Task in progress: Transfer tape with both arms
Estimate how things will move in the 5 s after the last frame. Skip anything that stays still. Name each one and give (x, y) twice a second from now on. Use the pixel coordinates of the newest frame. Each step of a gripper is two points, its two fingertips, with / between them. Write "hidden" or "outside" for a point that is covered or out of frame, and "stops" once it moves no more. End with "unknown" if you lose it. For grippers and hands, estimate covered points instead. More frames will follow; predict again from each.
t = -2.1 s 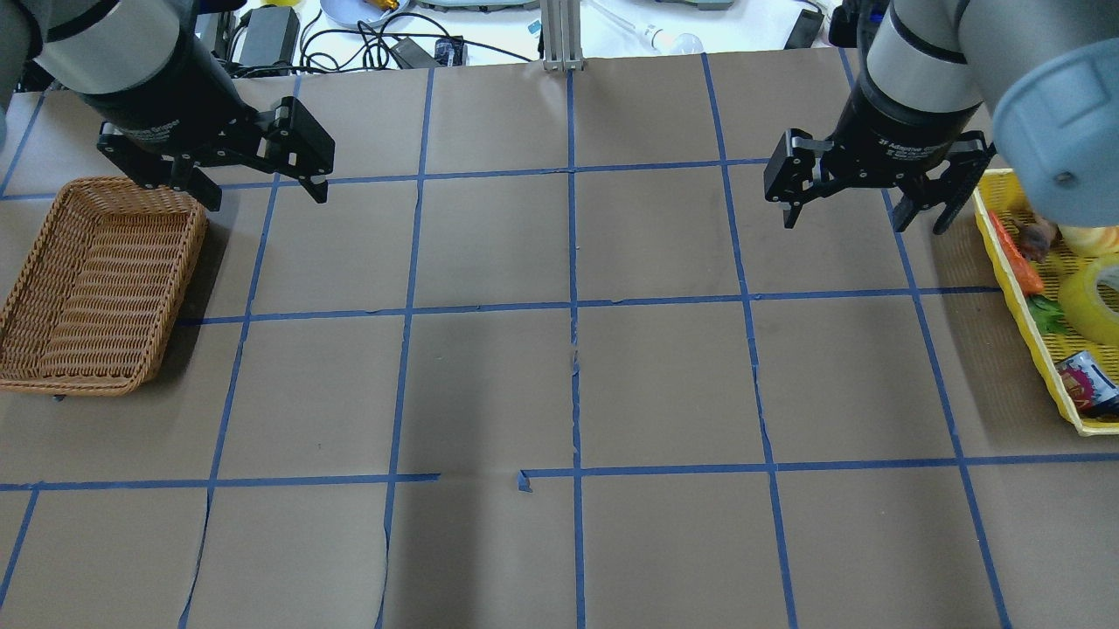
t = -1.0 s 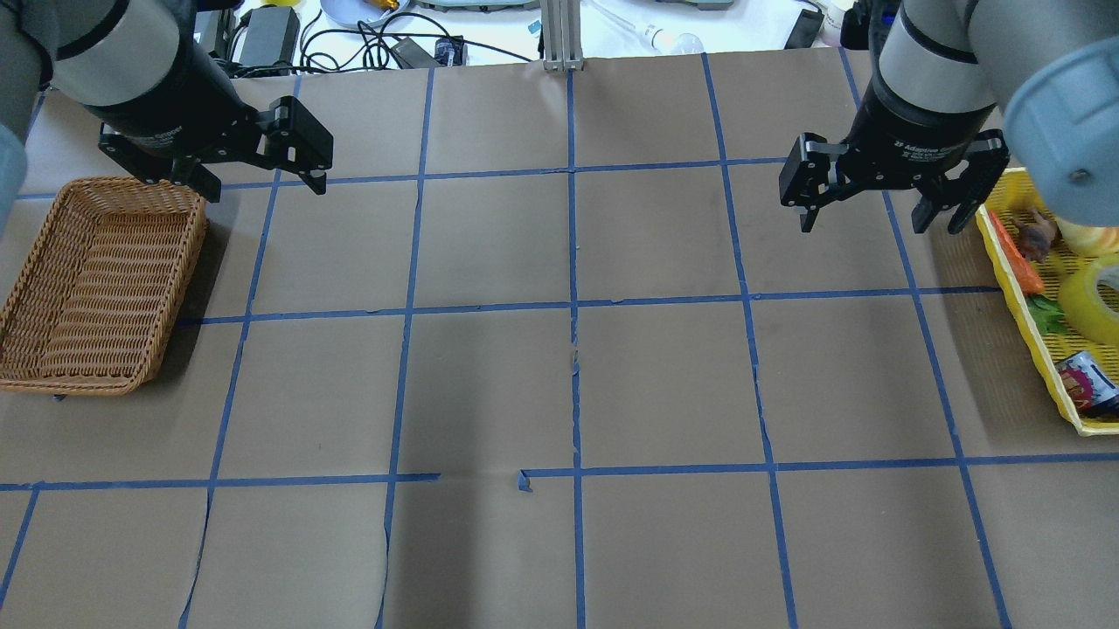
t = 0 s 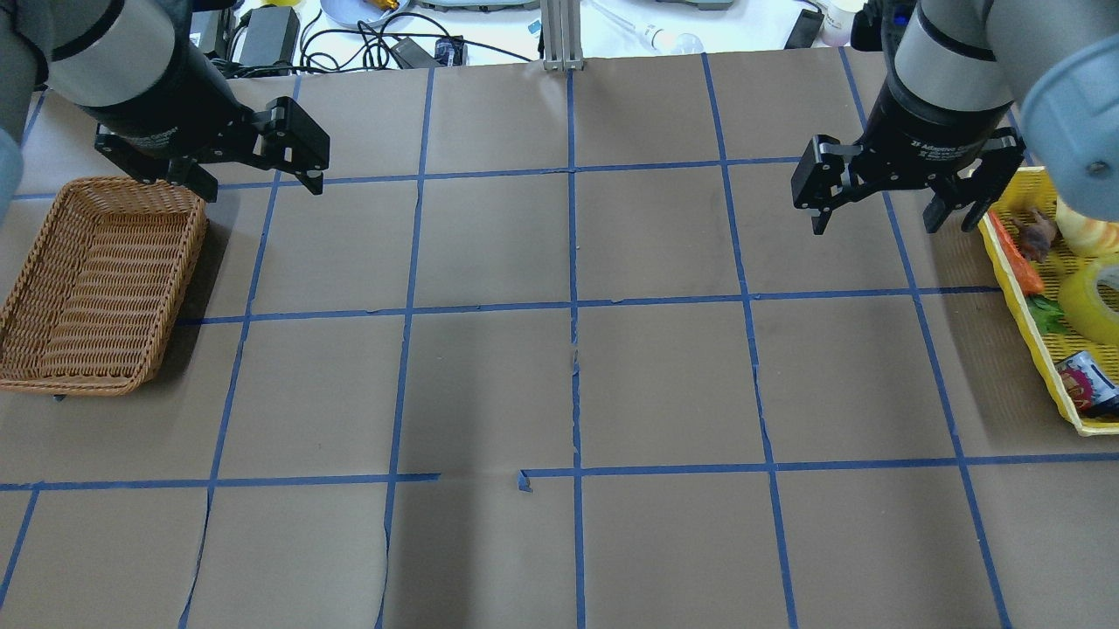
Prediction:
yellow tape roll: (1100, 299) (1100, 299) (1100, 299) (1100, 299) (1100, 299) (1100, 299) (1100, 299) (1102, 297) (1108, 292) (1114, 277) (1069, 216)
robot's right gripper: (822, 225)/(926, 224) (822, 222)/(927, 222) (891, 203)/(997, 186) (1058, 195)/outside outside (1083, 261)/outside (1076, 279)/outside (1068, 286)/outside (1090, 288)/(1106, 288) (1111, 249)/outside (1018, 191)/(1038, 192)

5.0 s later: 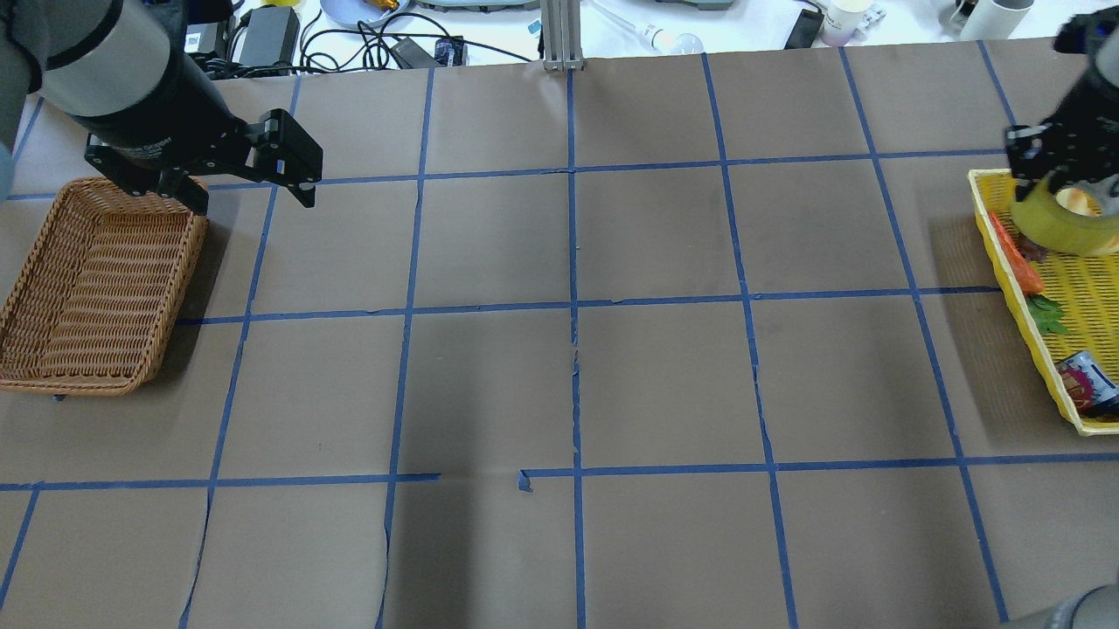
yellow tape roll: (1067, 213) (804, 197) (647, 226) (592, 257) (577, 271) (574, 276) (573, 276) (573, 276) (573, 276) (573, 276) (537, 264)
robot's left gripper: (211, 206)/(308, 197) (210, 205)/(307, 197) (209, 207)/(307, 198) (210, 204)/(307, 195) (221, 202)/(316, 194) (231, 208)/(324, 200) (288, 217)/(372, 205) (430, 244)/(502, 231) (484, 274)/(547, 262) (506, 283)/(564, 268) (521, 284)/(557, 273)
robot's right gripper: (1010, 190)/(1029, 191) (751, 177)/(767, 182) (607, 203)/(620, 210) (556, 239)/(567, 246) (547, 254)/(559, 262) (553, 208)/(600, 237) (661, 162)/(731, 188) (768, 186)/(861, 196) (793, 230)/(892, 225) stops

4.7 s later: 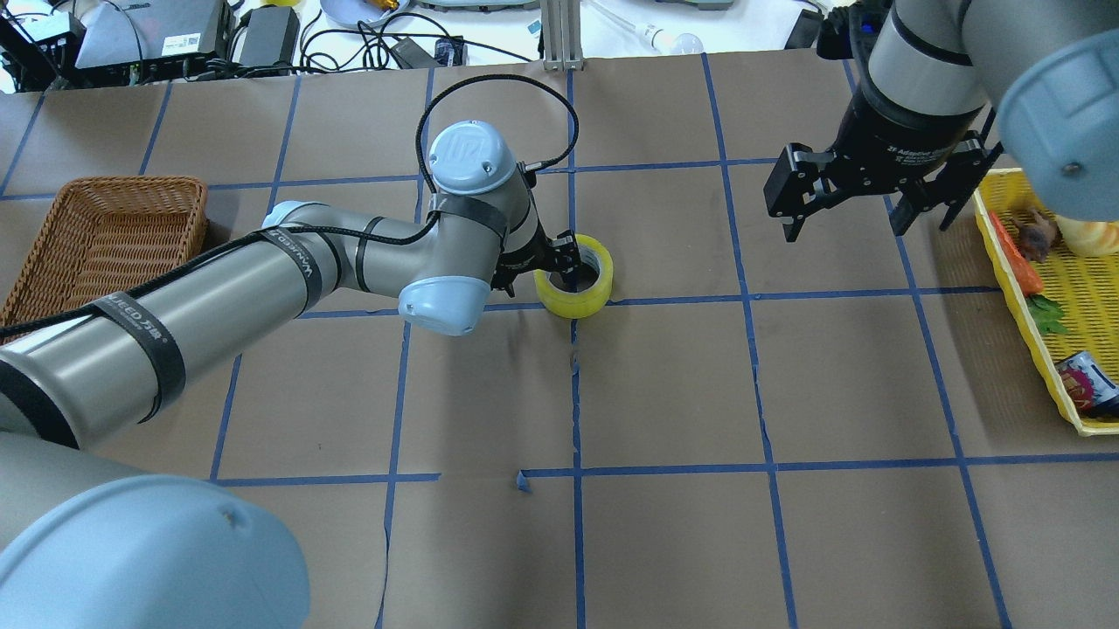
yellow tape roll: (573, 276) (503, 253) (433, 229) (363, 206) (251, 220) (135, 236) (109, 265) (117, 273) stops
robot's left gripper: (512, 289)/(565, 273) (524, 271)/(539, 267) (470, 225)/(483, 222) (324, 205)/(338, 203) (189, 200)/(203, 199) (72, 227)/(85, 227) (71, 257)/(82, 258) (82, 267)/(117, 271) (102, 214)/(156, 223) (214, 162)/(276, 180) (286, 178)/(367, 183)
robot's right gripper: (793, 233)/(892, 227) (790, 233)/(888, 228) (788, 234)/(887, 229) (786, 241)/(885, 236) (783, 252)/(880, 247) stops

